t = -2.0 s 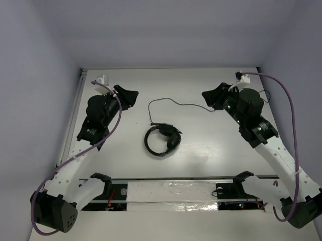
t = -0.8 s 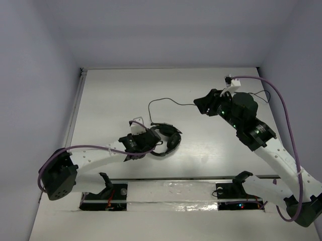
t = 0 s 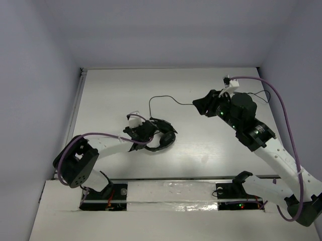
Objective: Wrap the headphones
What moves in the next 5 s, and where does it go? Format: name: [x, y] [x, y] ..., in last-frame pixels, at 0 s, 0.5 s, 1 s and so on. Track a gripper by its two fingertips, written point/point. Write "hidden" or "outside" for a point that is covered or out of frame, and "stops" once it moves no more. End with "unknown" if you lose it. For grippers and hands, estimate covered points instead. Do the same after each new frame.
black wired headphones: [159, 134] [159, 134] [160, 133] [156, 115] [153, 98] [154, 91] [155, 83] [154, 78] [150, 69] [150, 66] [149, 65]
robot's left gripper: [135, 139]/[142, 137] [137, 140]/[147, 137] [141, 138]/[143, 138] [137, 104]/[139, 104] [133, 90]/[135, 91] [132, 81]/[135, 82] [134, 76]/[136, 77] [132, 71]/[134, 72] [124, 61]/[127, 61] [125, 60]/[128, 60] [125, 65]/[128, 64]
robot's right gripper: [193, 101]/[198, 100] [191, 101]/[196, 101] [193, 101]/[195, 101] [179, 104]/[179, 104] [165, 108]/[174, 99] [170, 102]/[172, 100] [177, 99]/[180, 96] [179, 101]/[189, 95] [181, 101]/[188, 97] [184, 102]/[184, 102] [170, 122]/[170, 122]

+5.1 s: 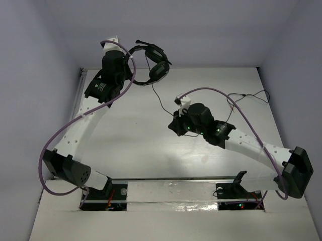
black wired headphones: [149, 64] [153, 82] [161, 107] [162, 112] [167, 117] [166, 117] [165, 113] [167, 108] [166, 93] [160, 68] [145, 54]
robot's left gripper: [125, 68]/[128, 67] [133, 78]/[135, 77] [142, 100]/[144, 100] [145, 104]/[147, 105] [149, 106]/[151, 107] [151, 106]/[153, 107] [151, 101]/[152, 102] [153, 94]/[155, 95] [150, 83]/[152, 83] [143, 67]/[145, 67] [125, 57]/[127, 56]
robot's right gripper: [168, 127]/[168, 127] [168, 121]/[168, 121] [176, 111]/[176, 111] [178, 101]/[178, 101] [183, 99]/[183, 99] [188, 94]/[190, 93] [180, 100]/[180, 100] [171, 104]/[172, 103] [169, 113]/[171, 111] [161, 126]/[163, 124] [161, 137]/[161, 137]

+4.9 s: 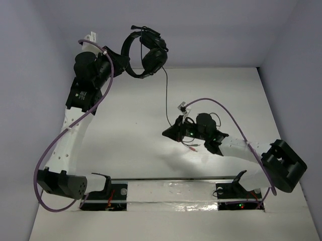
black wired headphones: [146, 53] [138, 58] [149, 78] [158, 99] [163, 117] [164, 119] [164, 115] [164, 110] [164, 97] [160, 81] [153, 66]
robot's left gripper: [127, 58]/[129, 57] [116, 64]/[118, 63] [125, 80]/[127, 79] [141, 106]/[144, 106] [143, 112]/[145, 112] [149, 109]/[152, 110] [144, 105]/[146, 105] [147, 97]/[149, 98] [150, 88]/[151, 89] [142, 70]/[144, 70] [136, 63]/[138, 63]
robot's right gripper: [161, 134]/[161, 134] [155, 150]/[155, 150] [160, 132]/[160, 132] [170, 112]/[170, 112] [181, 99]/[181, 99] [182, 100]/[182, 100] [187, 97]/[187, 97] [178, 104]/[179, 104] [169, 108]/[171, 106] [163, 116]/[165, 115] [156, 126]/[156, 126]

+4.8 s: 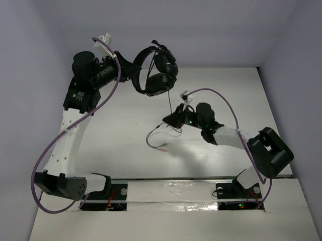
black wired headphones: [156, 69] [149, 63] [152, 82] [155, 101] [163, 114] [166, 119] [166, 116] [163, 111] [168, 111] stops
robot's left gripper: [139, 67]/[141, 66] [127, 64]/[129, 64] [126, 77]/[128, 76] [134, 97]/[137, 97] [147, 110]/[149, 111] [147, 109]/[150, 110] [147, 108]/[149, 109] [141, 103]/[144, 104] [148, 102]/[150, 104] [150, 109]/[153, 110] [152, 102]/[154, 104]
robot's right gripper: [162, 120]/[162, 119] [151, 134]/[151, 134] [151, 136]/[151, 136] [167, 121]/[167, 121] [177, 108]/[177, 108] [183, 100]/[184, 100] [185, 98]/[187, 97] [193, 96]/[194, 96] [189, 95]/[193, 95] [198, 78]/[198, 78] [195, 90]/[195, 90]

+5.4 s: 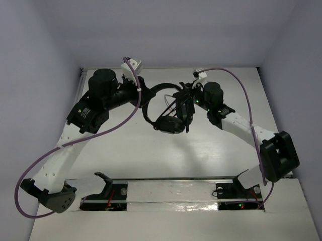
black wired headphones: [170, 108] [172, 104] [173, 98] [173, 90] [173, 81] [173, 76] [173, 75] [173, 75] [170, 71] [164, 67] [169, 78]
robot's left gripper: [154, 92]/[156, 93] [155, 88]/[157, 89] [156, 85]/[158, 86] [155, 77]/[157, 78] [152, 63]/[155, 64] [153, 64]/[155, 65] [152, 62]/[155, 63] [153, 62]/[156, 63] [151, 60]/[154, 61] [136, 60]/[139, 59] [141, 74]/[144, 73]
robot's right gripper: [174, 94]/[177, 93] [167, 99]/[171, 97] [179, 98]/[185, 97] [200, 92]/[200, 92] [187, 119]/[192, 117] [183, 122]/[187, 118] [182, 119]/[189, 115] [180, 114]/[186, 112] [174, 118]/[174, 118] [166, 137]/[166, 136] [161, 140]/[162, 139]

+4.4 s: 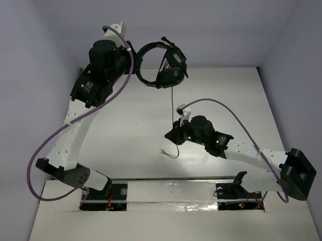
black wired headphones: [163, 64] [168, 75] [171, 90] [168, 115] [167, 125] [169, 124] [170, 123] [170, 125] [168, 126] [166, 121] [165, 117]
robot's left gripper: [139, 58]/[142, 58] [138, 73]/[141, 72] [148, 90]/[150, 89] [147, 107]/[150, 107] [148, 116]/[151, 117] [149, 114]/[152, 115] [152, 113]/[155, 114] [153, 114]/[155, 115] [151, 109]/[153, 110] [150, 105]/[152, 107] [153, 103]/[155, 104]
robot's right gripper: [165, 135]/[165, 135] [163, 138]/[163, 138] [164, 134]/[164, 134] [175, 128]/[175, 128] [181, 121]/[181, 120] [186, 115]/[187, 114] [184, 108]/[185, 108] [184, 107]/[186, 106] [179, 106]/[181, 105] [178, 105]/[181, 101] [180, 109]/[181, 104]

